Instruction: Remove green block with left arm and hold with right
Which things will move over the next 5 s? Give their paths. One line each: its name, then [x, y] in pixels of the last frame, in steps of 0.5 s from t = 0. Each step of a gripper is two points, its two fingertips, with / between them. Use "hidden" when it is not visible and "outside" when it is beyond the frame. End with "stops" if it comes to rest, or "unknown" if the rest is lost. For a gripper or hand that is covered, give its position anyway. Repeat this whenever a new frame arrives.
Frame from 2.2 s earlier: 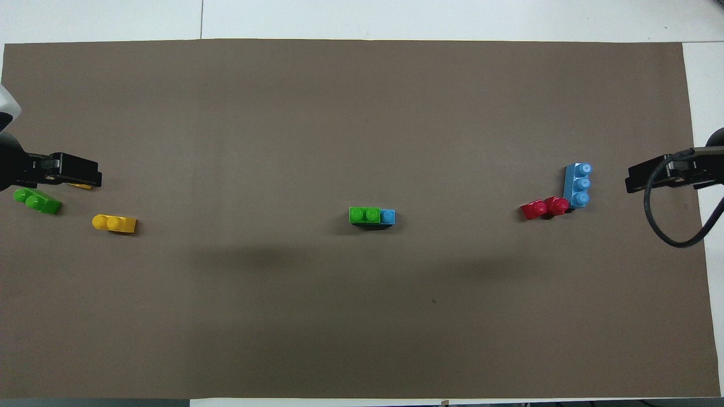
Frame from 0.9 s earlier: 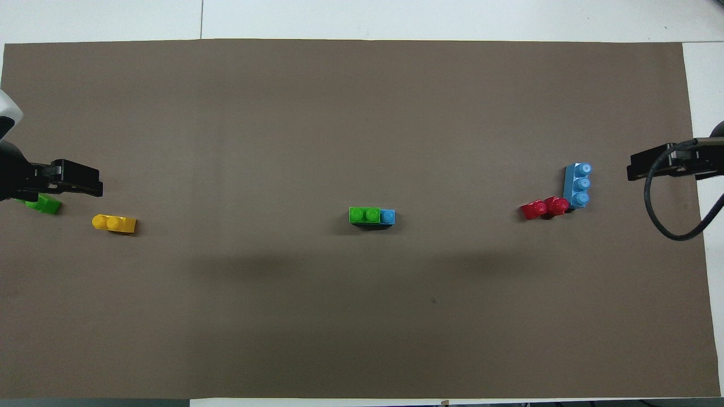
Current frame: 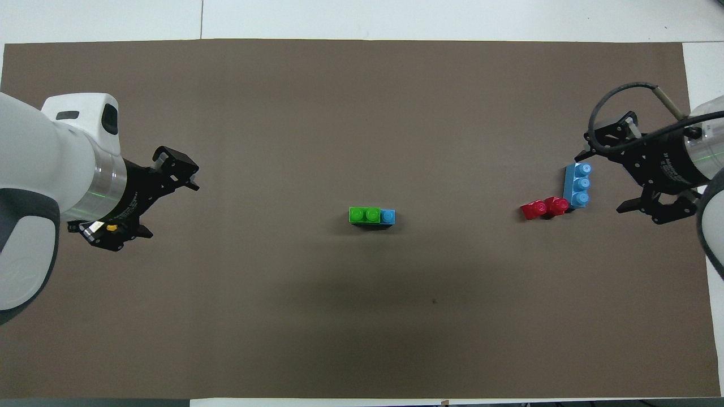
robot's left gripper: [195, 184]/[154, 229] [242, 191]/[217, 243] [281, 204]/[271, 259] [320, 206]/[319, 256] [338, 198]/[341, 245] [346, 199]/[352, 243] [353, 192]/[360, 235] stops
robot's right gripper: [609, 206]/[573, 158] [537, 211]/[522, 158] [487, 218]/[478, 169] [445, 217]/[440, 170] [429, 229]/[425, 184] [409, 233]/[406, 190] [393, 233]/[391, 192] [385, 236]/[383, 197] [386, 234]/[385, 195] [386, 233]/[386, 199] [386, 222]/[385, 208]

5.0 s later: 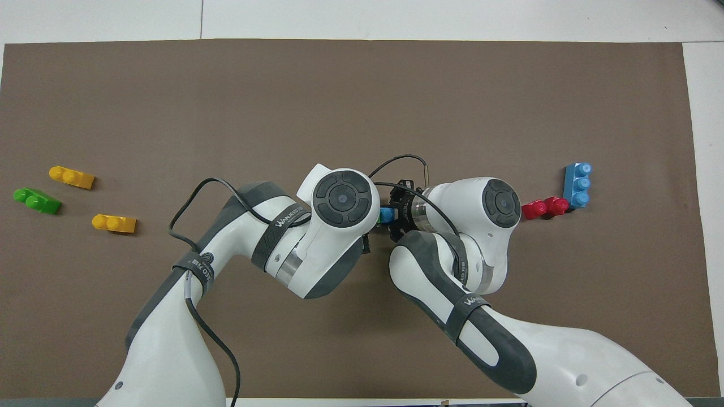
green block: hidden hidden hidden hidden hidden [311, 198] [252, 180] [201, 168] [148, 171] [124, 172] [126, 172]
blue block: [373, 215] [373, 215] [374, 215] [374, 215] [374, 215] [385, 204] [442, 180] [482, 168] [501, 167] [509, 167] [509, 168]
robot's left gripper: [353, 193]/[361, 234] [353, 195]/[361, 232] [358, 206]/[361, 221] [358, 206]/[360, 221] [344, 208]/[345, 225] [302, 187]/[301, 204] [230, 162]/[227, 178] [174, 155]/[169, 170] [136, 160]/[128, 174] [121, 159]/[113, 172] [128, 161]/[120, 173]
robot's right gripper: [386, 222]/[385, 208] [385, 222]/[384, 208] [385, 222]/[384, 208] [385, 222]/[384, 208] [385, 222]/[384, 208] [405, 205]/[404, 190] [465, 181]/[463, 166] [502, 174]/[500, 160] [513, 174]/[511, 160] [520, 173]/[517, 159] [520, 176]/[517, 158]

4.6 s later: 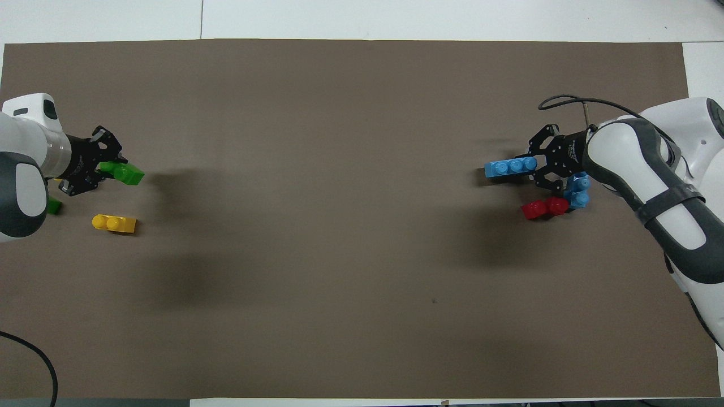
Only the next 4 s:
robot's left gripper: [124, 159]/[116, 172] [127, 161]/[118, 172] [128, 159]/[119, 170] [132, 149]/[109, 178] [120, 138]/[94, 171] [114, 140]/[81, 173] [103, 158]/[54, 181] [92, 205]/[33, 215] [84, 204]/[20, 212]
robot's right gripper: [520, 174]/[517, 160] [521, 178]/[517, 156] [529, 181]/[523, 147] [556, 171]/[543, 130] [604, 168]/[572, 132] [664, 174]/[609, 157] [681, 182]/[620, 178] [692, 180]/[629, 179] [693, 180]/[629, 179]

